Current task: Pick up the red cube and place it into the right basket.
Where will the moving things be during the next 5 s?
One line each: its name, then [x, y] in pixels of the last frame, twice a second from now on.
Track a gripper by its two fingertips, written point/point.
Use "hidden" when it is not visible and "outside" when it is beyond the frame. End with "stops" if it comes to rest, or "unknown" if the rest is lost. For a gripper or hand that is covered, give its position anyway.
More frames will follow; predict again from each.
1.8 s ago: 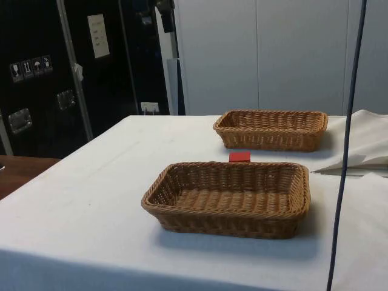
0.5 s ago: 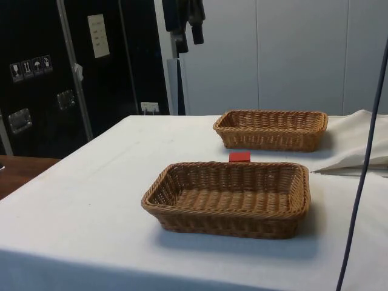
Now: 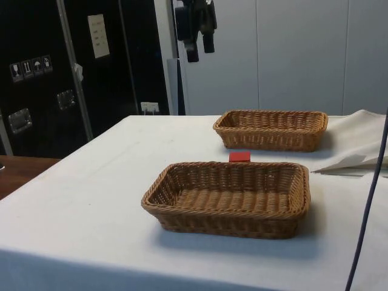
black robot gripper: [193, 61]/[209, 52] [205, 74]/[221, 65] [217, 95]/[233, 84] [224, 111]/[240, 100] [226, 118]/[242, 107] [227, 124]/[243, 112] [229, 132]/[244, 119] [224, 144]/[238, 130] [228, 149]/[242, 135] [231, 158]/[246, 143] [234, 164]/[248, 149]

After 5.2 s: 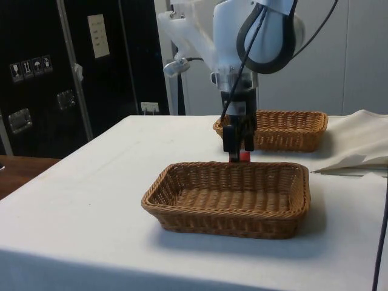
red cube: [239, 165] [239, 165] [239, 165] [240, 166] [240, 167] [238, 170] [237, 158] [237, 136] [239, 122] [243, 115] [248, 109]
black robot gripper: [235, 166]/[249, 150] [235, 167]/[249, 151] [233, 172]/[247, 155] [231, 175]/[245, 158] [229, 178]/[242, 161] [233, 176]/[241, 165] [234, 165]/[241, 154] [234, 142]/[241, 131] [236, 127]/[243, 118] [241, 120]/[247, 112] [246, 114]/[251, 106]

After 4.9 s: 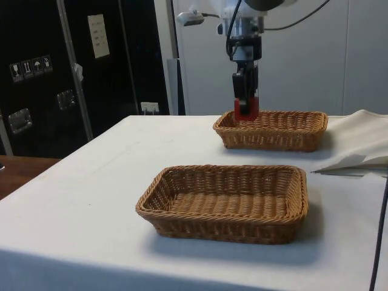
red cube: [246, 109] [254, 110] [259, 110] [264, 118] [264, 126] stops
black robot gripper: [244, 113]/[250, 106] [253, 115]/[257, 108] [258, 116]/[262, 109] [263, 123]/[266, 116] [261, 126]/[268, 118] [254, 115]/[261, 107] [247, 105]/[253, 96] [235, 94]/[240, 87] [216, 88]/[223, 81] [209, 95]/[216, 87] [209, 107]/[218, 98]

